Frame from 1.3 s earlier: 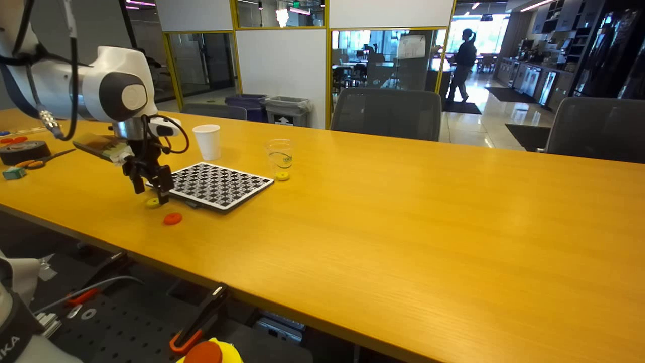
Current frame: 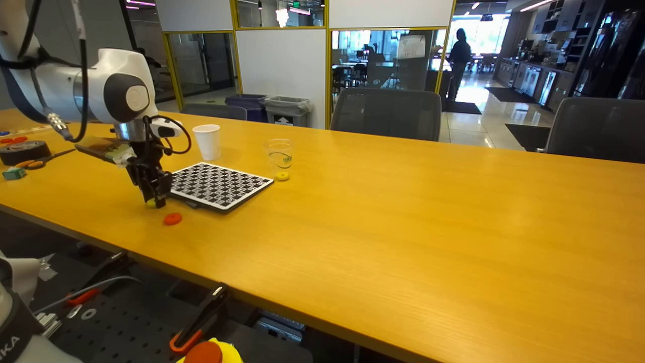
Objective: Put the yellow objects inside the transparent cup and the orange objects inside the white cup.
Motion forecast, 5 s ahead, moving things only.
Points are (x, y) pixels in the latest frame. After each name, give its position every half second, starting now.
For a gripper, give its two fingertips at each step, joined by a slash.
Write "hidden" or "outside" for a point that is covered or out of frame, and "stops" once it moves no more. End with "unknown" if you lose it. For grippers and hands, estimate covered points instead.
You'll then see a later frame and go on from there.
yellow ring disc: (154, 203) (181, 180) (207, 157) (234, 136) (268, 129) (277, 138) (280, 139) (280, 141) (280, 163) (280, 175) (280, 175)
gripper: (162, 205)/(151, 201) (155, 201)/(144, 197) (181, 162)/(172, 159) (242, 139)/(234, 135) (274, 133)/(265, 129) (283, 141)/(274, 137) (286, 143)/(277, 139) (285, 143)/(276, 139) (290, 139)/(271, 131) (282, 137)/(262, 129) (239, 157)/(218, 149)

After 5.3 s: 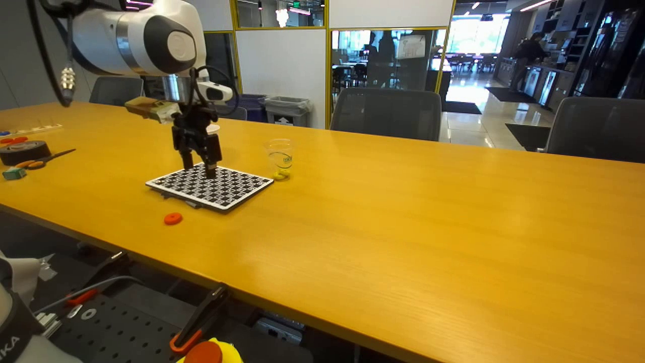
orange ring disc: (172, 218) (172, 218) (172, 218) (172, 218) (172, 218) (172, 218) (172, 217) (174, 210) (177, 172) (189, 137) (204, 119)
gripper: (211, 177)/(190, 169) (193, 199)/(172, 189) (187, 207)/(165, 196) (181, 216)/(161, 203) (179, 222)/(162, 208) (178, 225)/(163, 210) (177, 224)/(168, 215) (179, 218)/(171, 211) (183, 178)/(173, 175) (196, 128)/(185, 127) (213, 123)/(202, 121)

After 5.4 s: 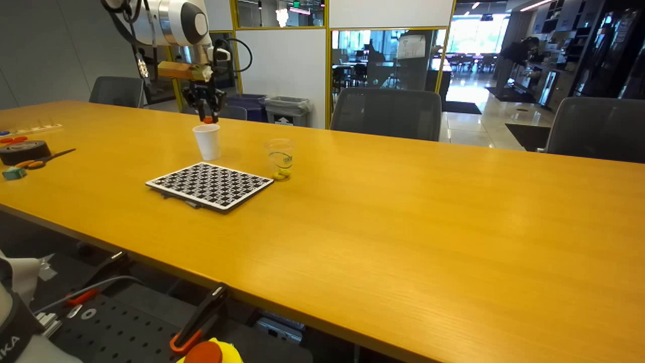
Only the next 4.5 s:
gripper: (216, 122)/(205, 121) (207, 118)/(196, 116) (208, 120)/(197, 119) (213, 121)/(198, 120) (220, 115)/(195, 113) (217, 105)/(190, 103) (205, 102)/(172, 102) (191, 95)/(153, 94) (162, 91)/(119, 88) (144, 93)/(99, 89)

